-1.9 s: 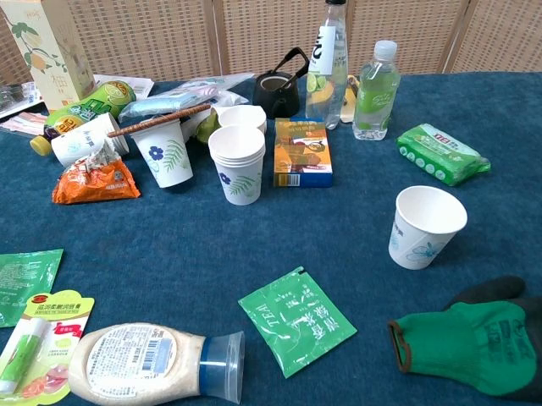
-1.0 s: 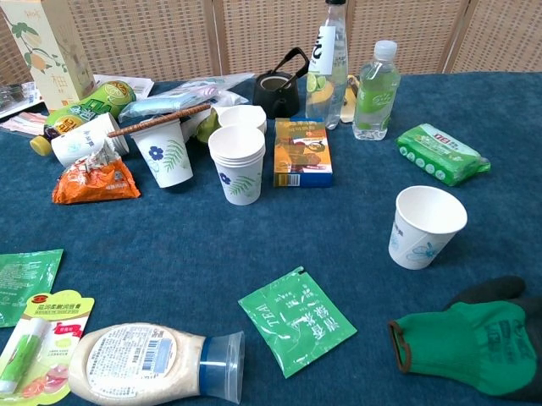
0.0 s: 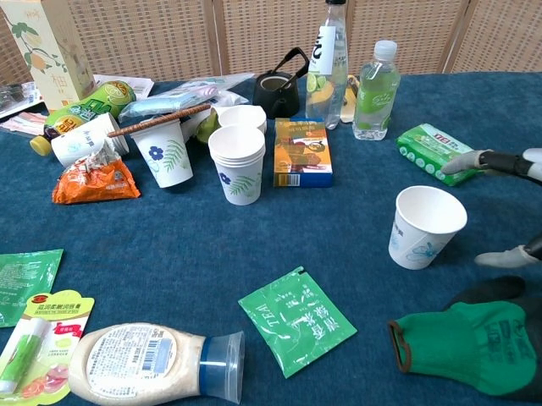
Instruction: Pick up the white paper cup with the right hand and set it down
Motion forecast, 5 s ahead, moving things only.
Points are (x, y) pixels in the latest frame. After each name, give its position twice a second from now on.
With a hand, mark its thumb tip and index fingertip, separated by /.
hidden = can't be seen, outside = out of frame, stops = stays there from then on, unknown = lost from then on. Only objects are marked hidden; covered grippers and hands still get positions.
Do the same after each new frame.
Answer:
white paper cup with floral print: (426, 227) (426, 227) (426, 227) (428, 227) (438, 209) (446, 206) (430, 232) (432, 244) (436, 247) (438, 246) (444, 212)
five-fingered robot hand: (478, 260)/(444, 170) (451, 260)/(421, 184) (453, 255)/(431, 189) (451, 243)/(433, 190) (462, 225)/(442, 175) (472, 219)/(446, 175) (455, 251)/(412, 186) (464, 258)/(410, 189) (475, 256)/(429, 206) (470, 255)/(436, 217) (475, 221)/(442, 184)

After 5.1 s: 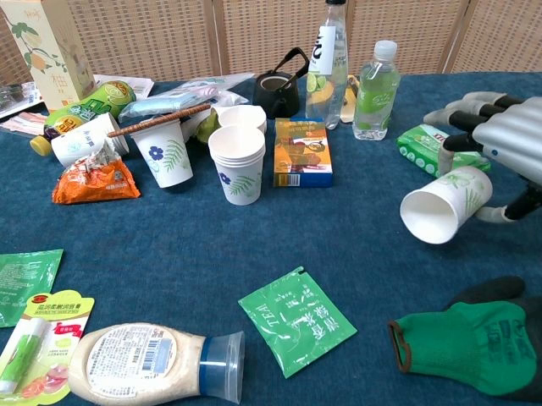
white paper cup with floral print: (445, 204) (464, 180) (478, 173) (479, 172) (488, 176) (494, 180) (476, 204) stops
five-fingered robot hand: (477, 213)/(444, 175) (492, 187)/(459, 150) (502, 174)/(470, 148) (502, 171)/(469, 155) (509, 175)/(475, 165) (514, 182)/(478, 170) (509, 206)/(444, 164) (528, 185)/(454, 132) (540, 112)/(490, 58) outside outside

